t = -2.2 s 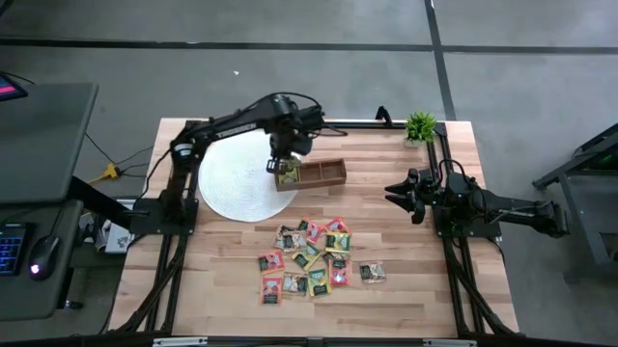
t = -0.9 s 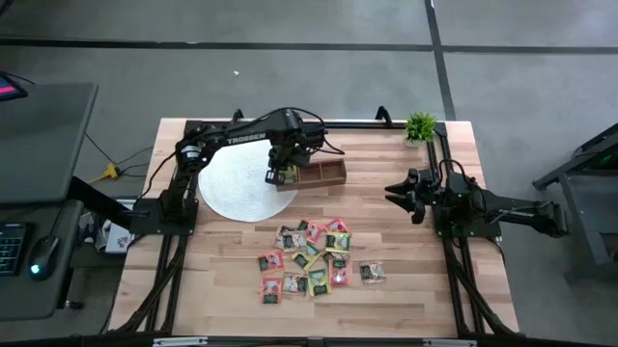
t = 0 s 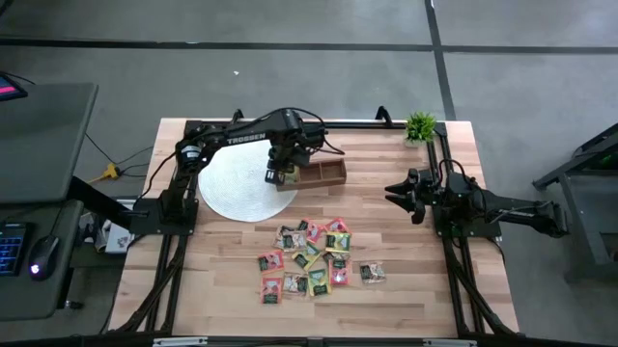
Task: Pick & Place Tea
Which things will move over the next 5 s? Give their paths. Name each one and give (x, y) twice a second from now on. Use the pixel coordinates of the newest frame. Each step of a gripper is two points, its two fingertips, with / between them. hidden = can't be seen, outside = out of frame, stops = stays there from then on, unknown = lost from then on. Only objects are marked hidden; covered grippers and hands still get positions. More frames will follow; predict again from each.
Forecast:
robot's left gripper: (275, 162)/(274, 167) (291, 164)/(290, 170) (316, 200)/(315, 206) (319, 231)/(319, 237) (326, 237)/(328, 241) (329, 231)/(333, 233) (324, 233)/(329, 235) (323, 240)/(330, 243) (323, 240)/(334, 243) (330, 245)/(341, 248) (334, 244)/(339, 246)

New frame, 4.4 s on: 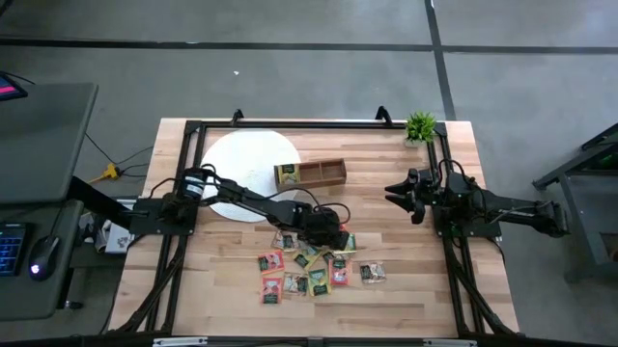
yellow tea bag: (344, 243) (345, 243) (347, 244) hidden hidden hidden hidden (288, 173) stops
robot's left gripper: (330, 245)/(341, 247) (333, 245)/(340, 246) (337, 241)/(337, 242) (345, 239)/(345, 240) (334, 233)/(334, 233) (309, 202)/(309, 202) (289, 171)/(289, 171) (283, 153)/(283, 153) (285, 161)/(285, 161) stops

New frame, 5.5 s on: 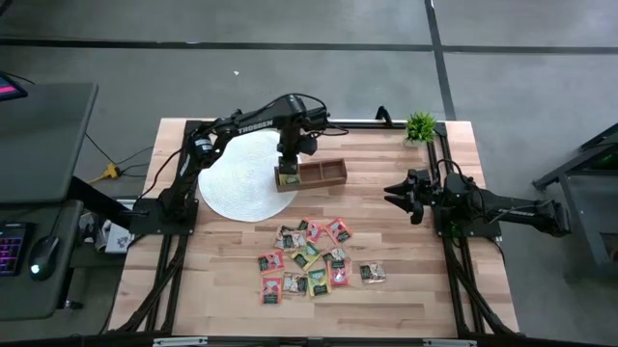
robot's left gripper: (286, 161)/(286, 167) (295, 167)/(296, 173) (304, 164)/(304, 170) (303, 164)/(302, 170) (297, 166)/(296, 172) (309, 157)/(308, 164) (328, 130)/(328, 138) (329, 126)/(329, 134) (354, 137)/(354, 145) (357, 164)/(358, 171) (318, 194)/(319, 201)
robot's right gripper: (384, 197)/(383, 190) (384, 197)/(383, 190) (384, 197)/(383, 190) (384, 197)/(383, 190) (384, 197)/(383, 190) (384, 197)/(383, 190) (384, 197)/(383, 190) (386, 194)/(384, 188) (395, 194)/(391, 186) (398, 191)/(396, 181) (366, 205)/(364, 196)

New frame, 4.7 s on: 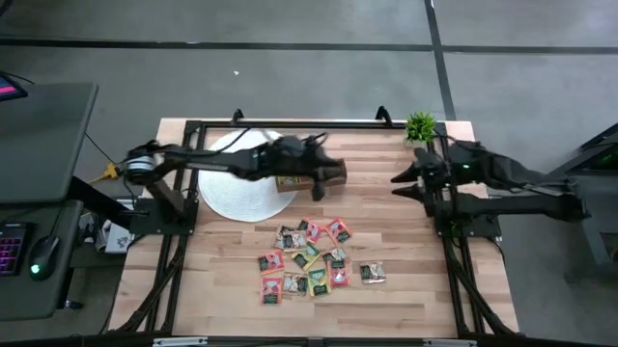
robot's left gripper: (341, 167)/(343, 174) (307, 210)/(309, 217) (279, 231)/(281, 237) (273, 238)/(275, 244) (272, 238)/(274, 244) (272, 238)/(274, 244) (272, 237)/(275, 243) (273, 238)/(276, 241) (281, 234)/(285, 235) (279, 239)/(283, 240) (281, 246)/(286, 247)
robot's right gripper: (388, 192)/(387, 182) (348, 218)/(345, 208) (320, 239)/(318, 229) (303, 246)/(301, 236) stops

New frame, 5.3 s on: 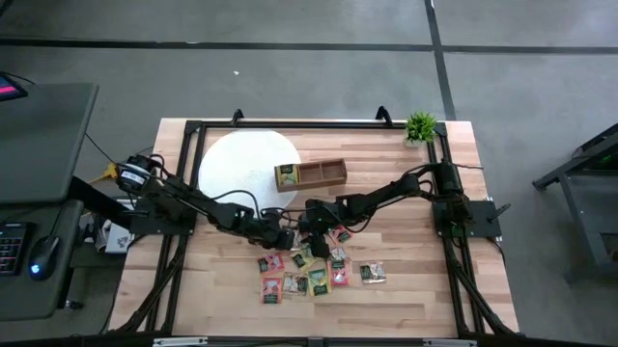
grey tea bag: (293, 240) (294, 239) (292, 234) (290, 219) (298, 190) (310, 172) stops
robot's left gripper: (286, 244)/(291, 245) (287, 243)/(288, 243) (284, 236)/(284, 236) (280, 220)/(280, 220) (289, 185)/(289, 185) (302, 166)/(302, 166) (304, 153)/(304, 153) (303, 157)/(303, 157) (305, 161)/(305, 161) (305, 158)/(304, 165) (302, 144)/(302, 151)
robot's right gripper: (301, 243)/(300, 234) (302, 245)/(301, 236) (305, 240)/(304, 230) (326, 237)/(324, 227) (358, 222)/(357, 211) (366, 214)/(366, 203) (374, 215)/(375, 204) stops

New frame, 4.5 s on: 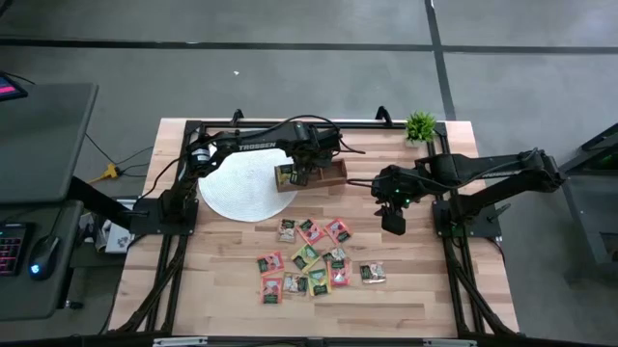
robot's left gripper: (305, 158)/(304, 165) (302, 144)/(302, 151) (308, 167)/(306, 174) (310, 189)/(310, 190) (311, 180)/(311, 180) (310, 161)/(310, 161) (305, 147)/(305, 147) (293, 151)/(293, 151) (298, 197)/(298, 197) (302, 228)/(302, 228) (291, 257)/(291, 257)
robot's right gripper: (374, 215)/(375, 204) (372, 214)/(373, 204) (372, 214)/(373, 204) (372, 214)/(373, 204) (371, 214)/(372, 204) (371, 214)/(372, 204) (371, 214)/(372, 204) (375, 217)/(376, 206) (384, 232)/(383, 221) (385, 249)/(383, 240) (374, 255)/(371, 244)

